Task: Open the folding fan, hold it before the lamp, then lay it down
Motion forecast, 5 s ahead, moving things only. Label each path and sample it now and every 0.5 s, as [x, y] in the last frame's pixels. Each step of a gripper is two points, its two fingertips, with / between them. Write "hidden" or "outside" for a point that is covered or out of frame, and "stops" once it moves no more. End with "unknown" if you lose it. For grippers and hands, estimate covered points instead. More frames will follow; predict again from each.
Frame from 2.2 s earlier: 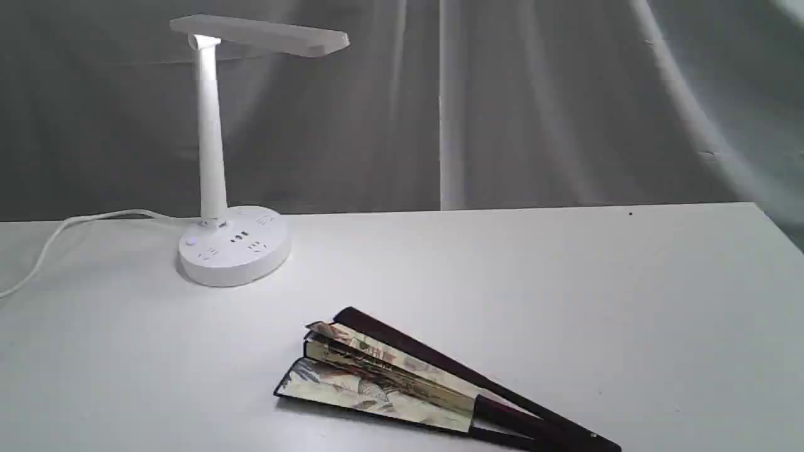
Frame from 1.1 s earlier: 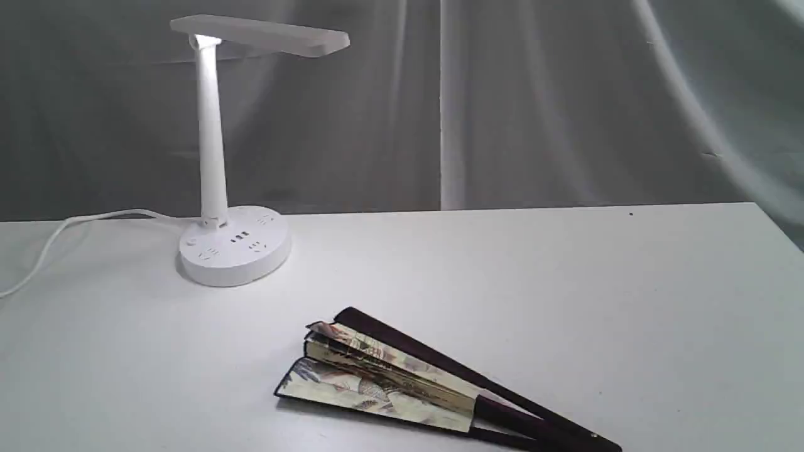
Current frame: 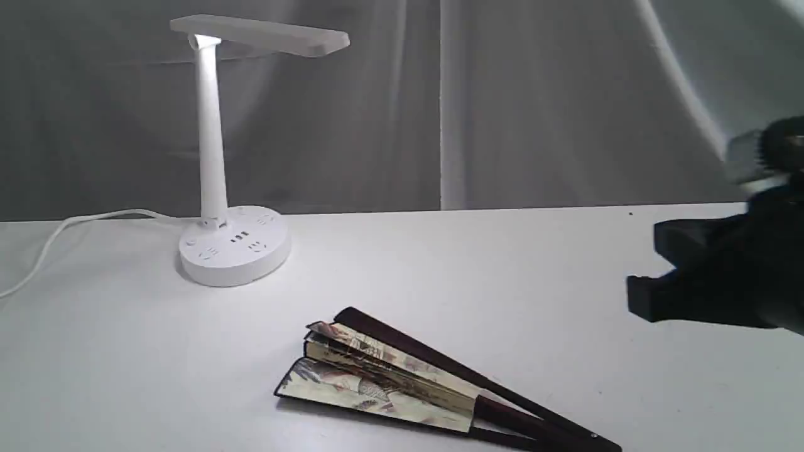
robot's left gripper: outside outside outside outside outside outside [123, 330]/[123, 330] [183, 351]/[183, 351] [226, 335]/[226, 335] [239, 338]/[239, 338] [240, 339]/[240, 339]
robot's right gripper: [651, 245]/[651, 245] [554, 296]/[554, 296] [537, 308]/[537, 308] [536, 305]/[536, 305] [536, 306]/[536, 306] [537, 306]/[537, 306] [535, 301]/[535, 301] [528, 289]/[528, 289] [516, 301]/[516, 301] [461, 322]/[464, 321] [437, 334]/[476, 319]

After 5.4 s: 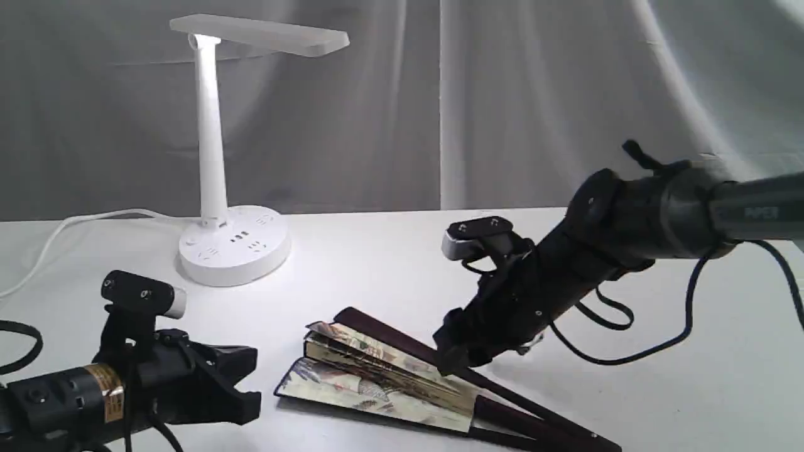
painted folding fan: [417, 384] [417, 384] [417, 384] [414, 373] [406, 334] [379, 325] [336, 330] [378, 328] [391, 314] [390, 283] [378, 235]
robot's left gripper: [255, 357]/[255, 357] [263, 359]/[263, 359] [262, 356]/[262, 356] [262, 356]/[262, 356] [262, 356]/[262, 356] [255, 349]/[255, 349] [256, 358]/[256, 358] [240, 366]/[240, 366] [263, 372]/[263, 372] [262, 352]/[262, 352] [256, 298]/[273, 269]
robot's right gripper: [439, 364]/[477, 349] [437, 389]/[475, 375] [436, 389]/[468, 379] [439, 386]/[461, 380] [435, 351]/[440, 350] [412, 338]/[417, 338] [379, 333]/[383, 333] [420, 346]/[423, 349] [435, 314]/[437, 318] [434, 269]/[436, 273] [419, 237]/[421, 241]

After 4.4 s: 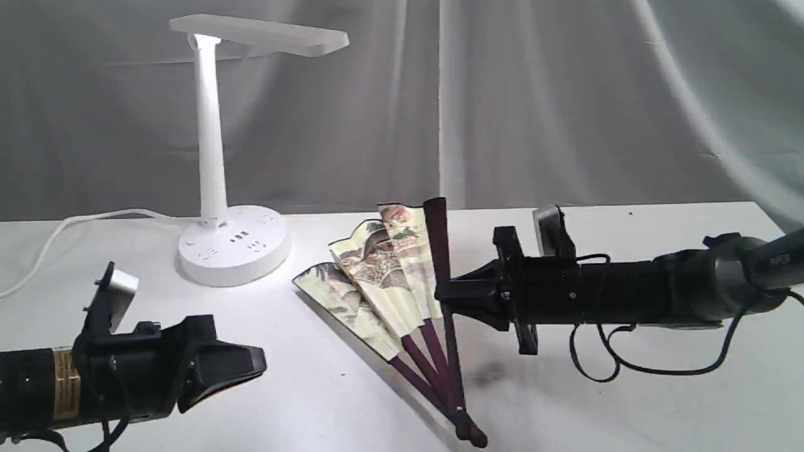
painted folding fan: [393, 298] [382, 244] [359, 246] [353, 249] [351, 250] [347, 255] [340, 304] [344, 306] [353, 298] [391, 305] [395, 303]
robot's left gripper: [264, 361]/[264, 361] [248, 316]/[261, 296] [294, 294]/[310, 262] [308, 283]/[317, 254] [314, 262]/[314, 258] [320, 261]/[320, 260] [306, 293]/[306, 291] [308, 300]/[308, 299] [311, 295]/[312, 293] [355, 311]/[355, 310] [350, 281]/[350, 279]
robot's right gripper: [434, 292]/[436, 297] [430, 232]/[432, 236] [398, 246]/[400, 250] [398, 246]/[400, 250] [399, 251]/[401, 255] [397, 254]/[403, 265] [426, 220]/[441, 254] [438, 233]/[458, 261] [430, 234]/[446, 272] stops

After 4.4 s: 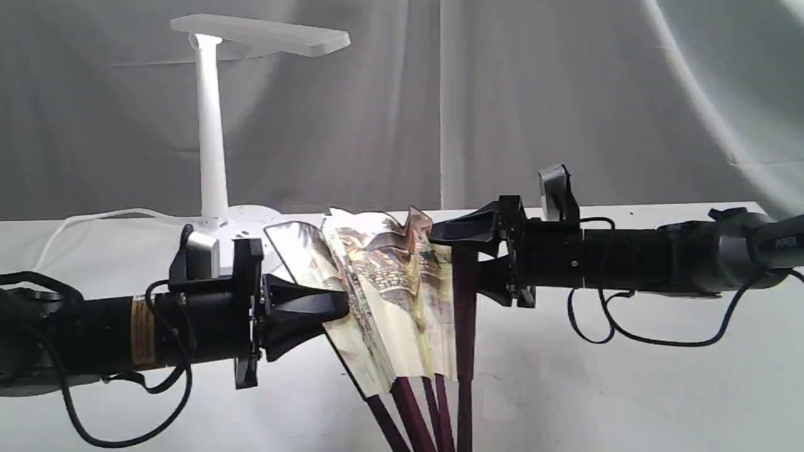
robot's left gripper: [350, 311]/[350, 309] [354, 295]/[354, 294] [363, 293]/[363, 292] [364, 304]/[365, 301] [352, 285]/[359, 253] [342, 254]/[346, 241] [332, 252]/[336, 239] [318, 255]/[321, 248] [322, 258]/[324, 254] [319, 275]/[330, 247] [322, 273]/[330, 255]
robot's right gripper: [430, 235]/[444, 273] [432, 240]/[442, 269] [433, 239]/[441, 263] [435, 244]/[437, 250] [435, 248]/[436, 251] [435, 248]/[436, 251] [435, 251]/[436, 255] [435, 253]/[436, 257] [435, 256]/[436, 259] [435, 246]/[436, 249] [435, 242]/[436, 245]

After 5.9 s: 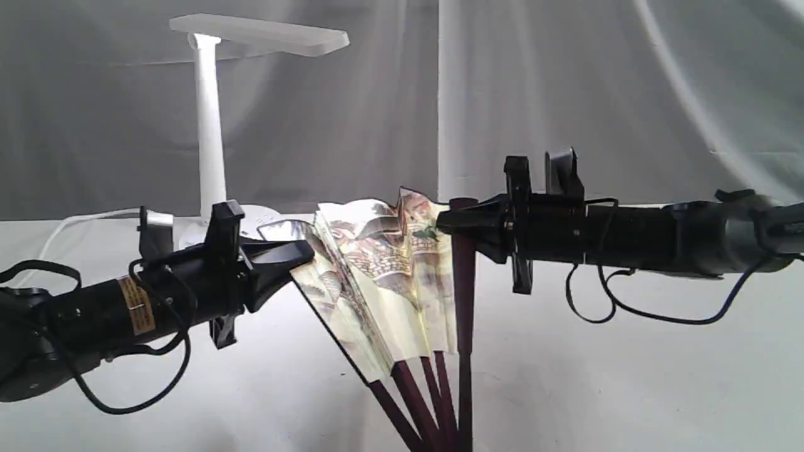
painted folding fan: [382, 288] [362, 253] [362, 237] [370, 229] [379, 221] [383, 218] [387, 216] [389, 207] [383, 172] [381, 135] [381, 131]
robot's left gripper: [306, 250]/[306, 249] [267, 214]/[267, 212] [256, 210]/[255, 208] [207, 212]/[207, 210] [192, 222]/[192, 221] [201, 228]/[200, 226] [174, 246]/[174, 245] [172, 255]/[172, 254] [155, 206]/[155, 205] [137, 167]/[137, 165] [136, 168]/[136, 166]
robot's right gripper: [437, 214]/[437, 218] [434, 160]/[435, 163] [450, 161]/[451, 165] [520, 154]/[520, 157] [568, 174]/[568, 178] [614, 166]/[614, 170] [639, 201]/[639, 204] [642, 206]/[641, 209] [652, 161]/[652, 165] [660, 131]/[659, 135] [661, 124]/[660, 128]

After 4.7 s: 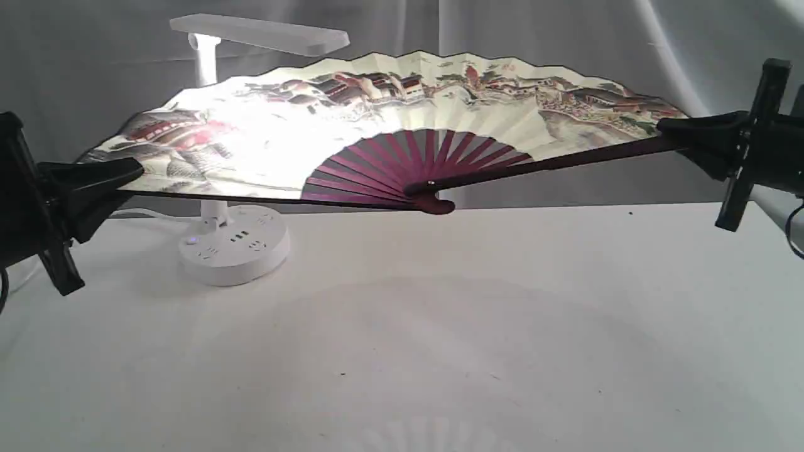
painted folding fan: [381, 133] [381, 129] [379, 127] [384, 137] [391, 187] [406, 267] [416, 294] [401, 314] [398, 321] [397, 325] [397, 329]
robot's left gripper: [136, 169]/[136, 167] [135, 167]/[135, 165] [134, 164]/[134, 163] [140, 179]/[139, 177] [146, 233]/[146, 231] [177, 313]/[177, 311] [189, 353]/[189, 352] [176, 355]/[175, 331] [113, 371]/[111, 312] [47, 284]/[58, 265] [23, 292]/[44, 294]
robot's right gripper: [661, 127]/[660, 131] [662, 121]/[661, 125] [663, 120]/[662, 124] [662, 124]/[661, 128] [657, 173]/[656, 177] [661, 261]/[661, 265] [665, 288]/[665, 291] [683, 264]/[682, 301] [677, 272]/[687, 319] [696, 231]/[736, 249] [586, 224]/[592, 222]

